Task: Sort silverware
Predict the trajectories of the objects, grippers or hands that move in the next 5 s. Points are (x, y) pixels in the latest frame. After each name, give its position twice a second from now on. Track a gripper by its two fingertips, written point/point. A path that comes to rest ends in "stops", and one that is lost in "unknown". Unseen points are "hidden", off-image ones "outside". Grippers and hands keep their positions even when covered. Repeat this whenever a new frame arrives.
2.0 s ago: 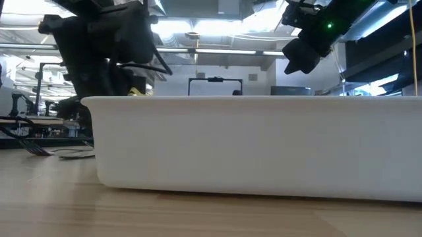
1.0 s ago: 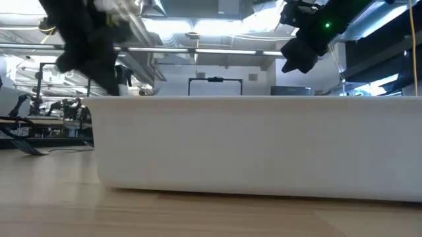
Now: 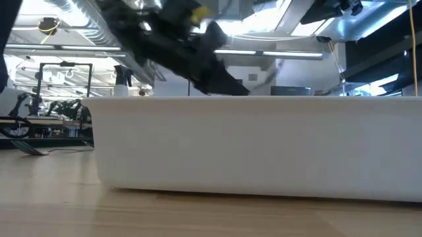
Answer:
robot's left gripper: (249, 94)/(249, 94) (263, 119)/(263, 119) (261, 129)/(261, 129) (263, 129)/(263, 129) (258, 134)/(258, 134) (259, 132)/(259, 132) (256, 136)/(256, 137) (262, 121)/(263, 123) (224, 86)/(224, 86) (192, 102)/(194, 101) (191, 101)/(193, 100)
robot's right gripper: (301, 23)/(301, 23) (301, 46)/(301, 46) (298, 29)/(298, 29) (293, 48)/(293, 48) (294, 45)/(294, 45) (294, 43)/(294, 43) (294, 43)/(294, 43) (294, 43)/(294, 43) (290, 65)/(290, 65) (267, 77)/(267, 77) (229, 99)/(229, 99)

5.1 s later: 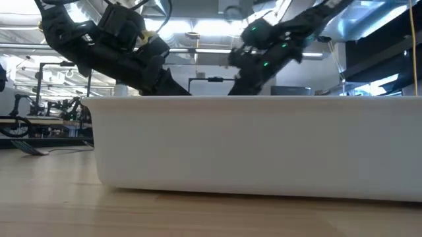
robot's left gripper: (191, 102)/(193, 100) (188, 108)/(190, 106) (187, 109)/(189, 108) (187, 110)/(188, 109) (187, 110)/(188, 109) (187, 110)/(188, 109) (187, 110)/(188, 109) (186, 111)/(188, 110) (184, 115)/(185, 114) stops
robot's right gripper: (222, 105)/(222, 105) (210, 135)/(210, 135) (207, 141)/(208, 141) (207, 142)/(208, 142) (210, 143)/(210, 143) (213, 147)/(213, 147) (213, 147)/(214, 147) (204, 125)/(204, 125) (192, 110)/(192, 110) (195, 121)/(195, 121) (186, 114)/(186, 114)

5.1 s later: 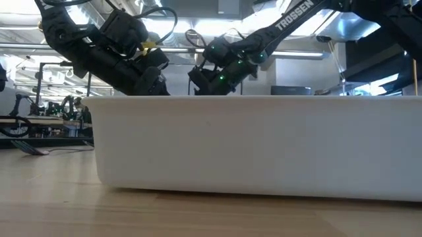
iridescent fork: hidden (216, 85) (261, 67) (286, 77) (284, 109) hidden hidden hidden hidden hidden hidden
robot's right gripper: (187, 114)/(187, 114) (221, 85)/(221, 85) (272, 63)/(272, 63) (289, 79)/(289, 79) (283, 128)/(283, 128) (283, 130)/(280, 133) (226, 58)/(229, 58) (228, 118)/(229, 118) (227, 138)/(229, 138) (230, 145)/(233, 145) (235, 146)/(235, 146)

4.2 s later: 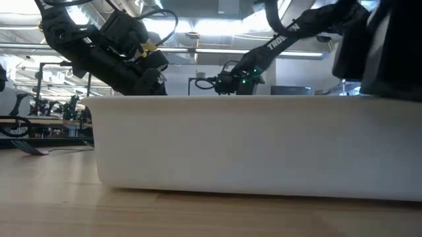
iridescent fork: hidden hidden hidden hidden (202, 71) (201, 58) (202, 49) (203, 42) stops
robot's left gripper: (182, 118)/(183, 117) (182, 118)/(183, 117) (182, 118)/(183, 117) (182, 117)/(184, 115) (188, 84)/(193, 82) (195, 82)/(201, 81) (199, 76)/(205, 74) (202, 65)/(207, 62) (205, 62)/(207, 61) (204, 64)/(204, 64) (204, 64)/(204, 64)
robot's right gripper: (231, 143)/(233, 142) (232, 146)/(234, 145) (234, 146)/(235, 146) (216, 98)/(216, 98) (204, 68)/(204, 68) (201, 36)/(201, 36) (205, 28)/(205, 28) (205, 29)/(205, 29) (204, 29)/(204, 30) (204, 32)/(204, 32) (207, 30)/(213, 34)

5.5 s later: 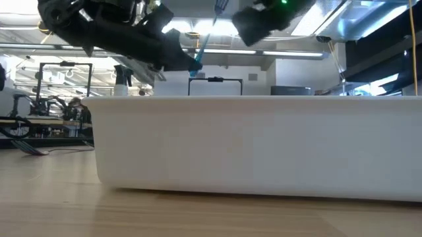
iridescent fork: (208, 36) hidden hidden (264, 94) (280, 94) hidden hidden hidden hidden hidden hidden
robot's left gripper: (202, 67)/(202, 67) (200, 75)/(200, 75) (201, 105)/(201, 105) (195, 112)/(195, 112) (209, 121)/(209, 121) (200, 136)/(200, 136) (203, 140)/(202, 138) (210, 149)/(207, 143) (225, 88)/(226, 90) (124, 86)/(129, 85) (96, 114)/(103, 112)
robot's right gripper: (249, 36)/(255, 33) (302, 54)/(306, 49) (313, 58)/(317, 53) (314, 58)/(318, 53) (312, 58)/(317, 53) (311, 57)/(316, 53) stops

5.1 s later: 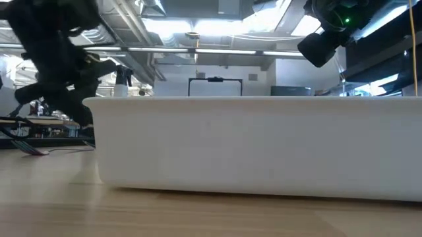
silver fork: (52, 149) (51, 149) (49, 149) (84, 121) (128, 86) (173, 50) (180, 43) (186, 39) (180, 44) (175, 50) (170, 55)
robot's left gripper: (89, 124)/(97, 122) (70, 140)/(79, 139) (67, 154)/(72, 154) (113, 117)/(114, 117) (167, 47)/(167, 47) (174, 50)/(174, 50) (189, 40)/(189, 40) (189, 39)/(189, 39) (172, 46)/(172, 46) (171, 49)/(171, 49) (179, 57)/(179, 57)
robot's right gripper: (308, 59)/(313, 55) (308, 59)/(313, 55) (307, 59)/(312, 55) (288, 55)/(293, 52) (216, 63)/(219, 60) (193, 62)/(197, 58) (189, 52)/(192, 44) (200, 56)/(201, 49) (206, 47)/(212, 46) (196, 46)/(200, 51) (187, 61)/(189, 67)

